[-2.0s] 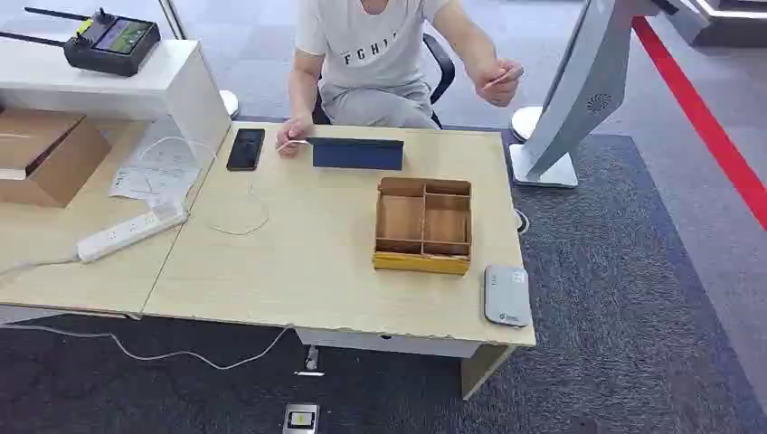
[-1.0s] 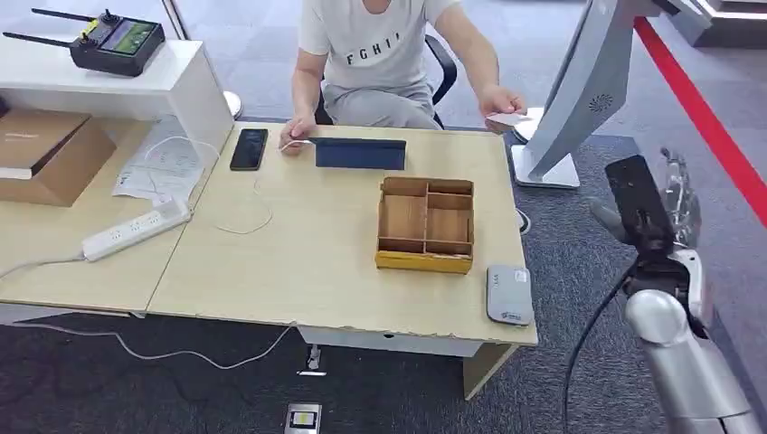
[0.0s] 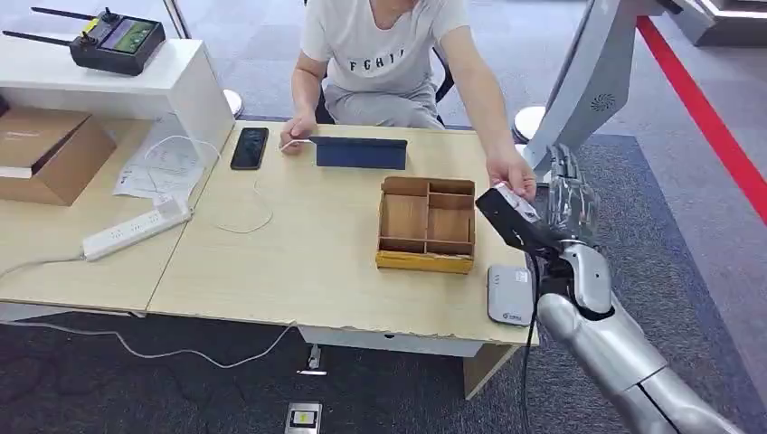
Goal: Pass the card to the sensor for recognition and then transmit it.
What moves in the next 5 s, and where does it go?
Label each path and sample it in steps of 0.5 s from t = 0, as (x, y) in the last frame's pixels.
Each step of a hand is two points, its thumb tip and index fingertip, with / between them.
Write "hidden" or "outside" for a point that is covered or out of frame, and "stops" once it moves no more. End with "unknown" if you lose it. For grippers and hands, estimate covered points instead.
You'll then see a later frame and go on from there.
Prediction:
white card: (516, 201) (514, 210) (515, 209) (519, 204) (523, 208) (523, 239) (523, 270) (526, 281) (529, 291) (541, 212) (552, 133)
right robot hand: (513, 221)/(552, 147) (511, 222)/(540, 156) (511, 217)/(527, 168) (516, 212)/(520, 184) (523, 217)/(517, 204) (526, 246)/(519, 232) (529, 276)/(521, 261) (532, 287)/(524, 275) (535, 297)/(526, 289) (546, 220)/(536, 207) (557, 143)/(546, 125)
human hand on the right: (519, 192)/(527, 198) (520, 199)/(528, 203) (520, 201)/(529, 204) (514, 190)/(520, 194) (504, 175)/(507, 182) (489, 171)/(494, 180) (475, 167)/(482, 177) (475, 167)/(482, 177) (475, 167)/(482, 177) (475, 162)/(482, 174) (476, 157)/(483, 170)

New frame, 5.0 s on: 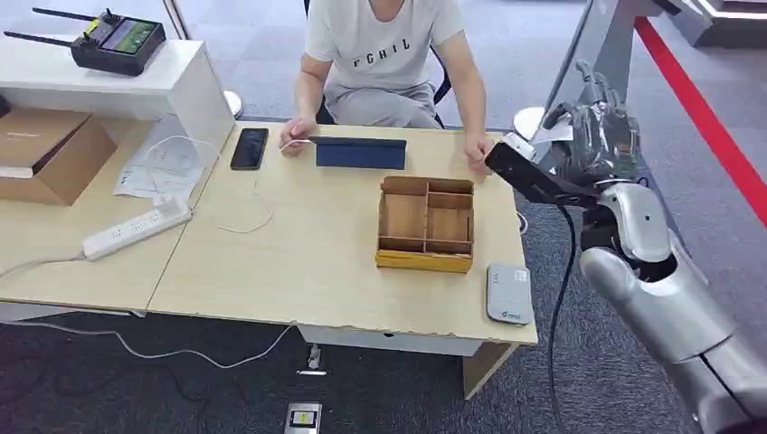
white card: (552, 133) (516, 139) (479, 144) (451, 144) (439, 141) hidden hidden hidden hidden hidden (437, 145)
right robot hand: (557, 143)/(546, 125) (519, 149)/(511, 133) (481, 155)/(476, 142) (458, 167)/(470, 129) (459, 190)/(493, 129) (484, 224)/(529, 165) (448, 268)/(498, 204) (416, 290)/(448, 220) (415, 288)/(420, 219) (421, 275)/(413, 208) (427, 272)/(415, 205)
human hand on the right: (476, 157)/(483, 170) (467, 147)/(475, 157) (458, 136)/(468, 144) (446, 132)/(455, 140) (434, 135)/(442, 145) (422, 141)/(434, 158) (416, 142)/(428, 162) (417, 140)/(428, 160) (419, 137)/(431, 157) (420, 130)/(433, 148) (424, 131)/(434, 141)

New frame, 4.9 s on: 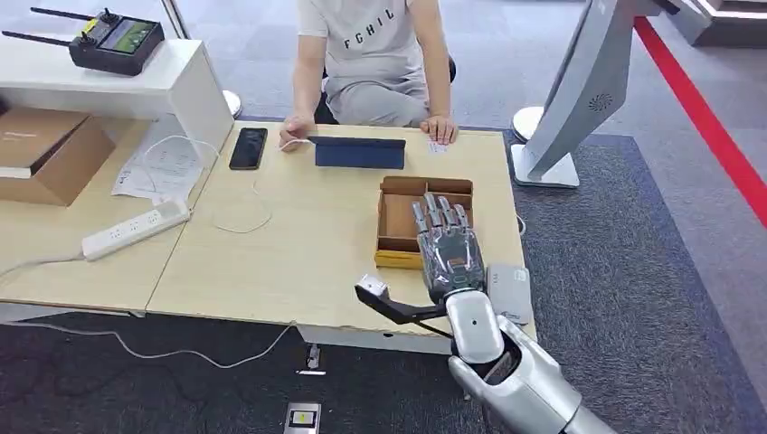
right robot hand: (428, 271)/(416, 204) (424, 274)/(411, 210) (420, 277)/(407, 217) (420, 276)/(407, 221) (426, 273)/(412, 223) (439, 268)/(427, 222) (445, 261)/(435, 212) (462, 260)/(452, 211) (462, 262)/(451, 213) (449, 263)/(433, 215) (441, 264)/(423, 217)
human hand on the right: (424, 129)/(434, 140) (425, 137)/(435, 144) (426, 145)/(436, 148) (427, 148)/(436, 156) (426, 147)/(436, 164) stops

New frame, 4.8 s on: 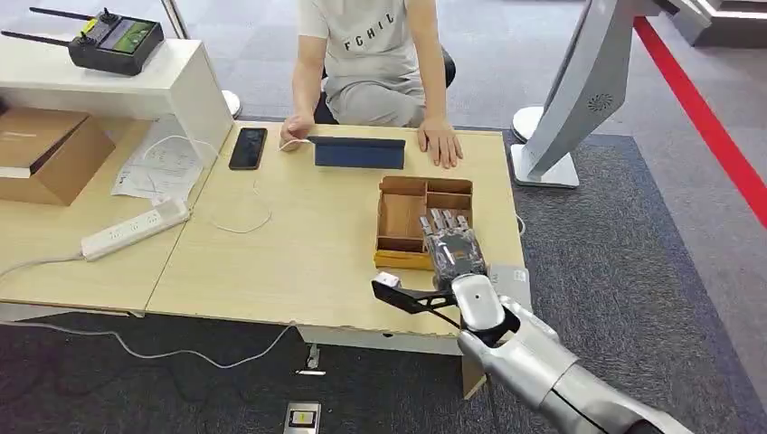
right robot hand: (441, 264)/(423, 217) (442, 264)/(424, 218) (442, 264)/(425, 219) (443, 264)/(427, 219) (446, 264)/(432, 219) (448, 263)/(435, 219) (448, 260)/(437, 230) (443, 264)/(435, 250) (447, 265)/(440, 252) (453, 265)/(447, 253) (455, 265)/(451, 253)

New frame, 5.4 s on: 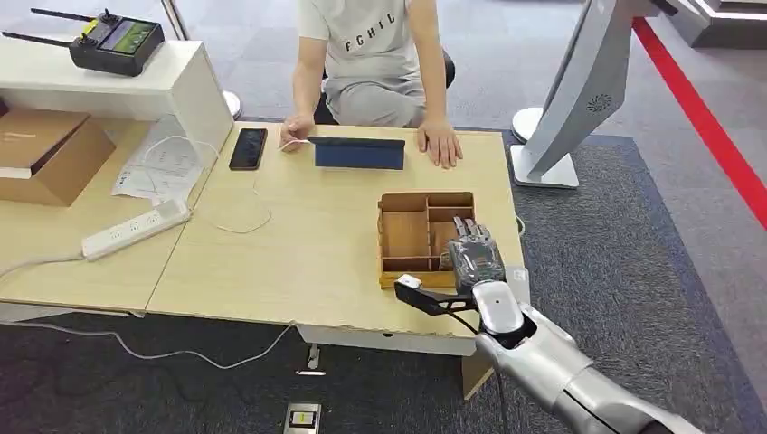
tan card: (454, 260) (454, 257) (453, 254) (453, 249) (453, 242) (455, 236) hidden hidden hidden hidden hidden
right robot hand: (455, 265)/(452, 253) (455, 260)/(451, 248) (455, 256)/(450, 244) (456, 248)/(449, 236) (459, 237)/(452, 225) (461, 223)/(455, 211) (459, 203)/(453, 191) (457, 183)/(452, 171) (451, 171)/(446, 156) (441, 171)/(434, 146) (552, 228)/(551, 203)
human hand on the right: (423, 150)/(436, 164) (423, 150)/(436, 164) (423, 150)/(436, 164) (423, 150)/(436, 164) (423, 150)/(436, 164) (426, 149)/(439, 163) (432, 148)/(445, 160) (438, 147)/(451, 158) (442, 148)/(453, 157) (440, 151)/(451, 158) (445, 139)/(455, 147)

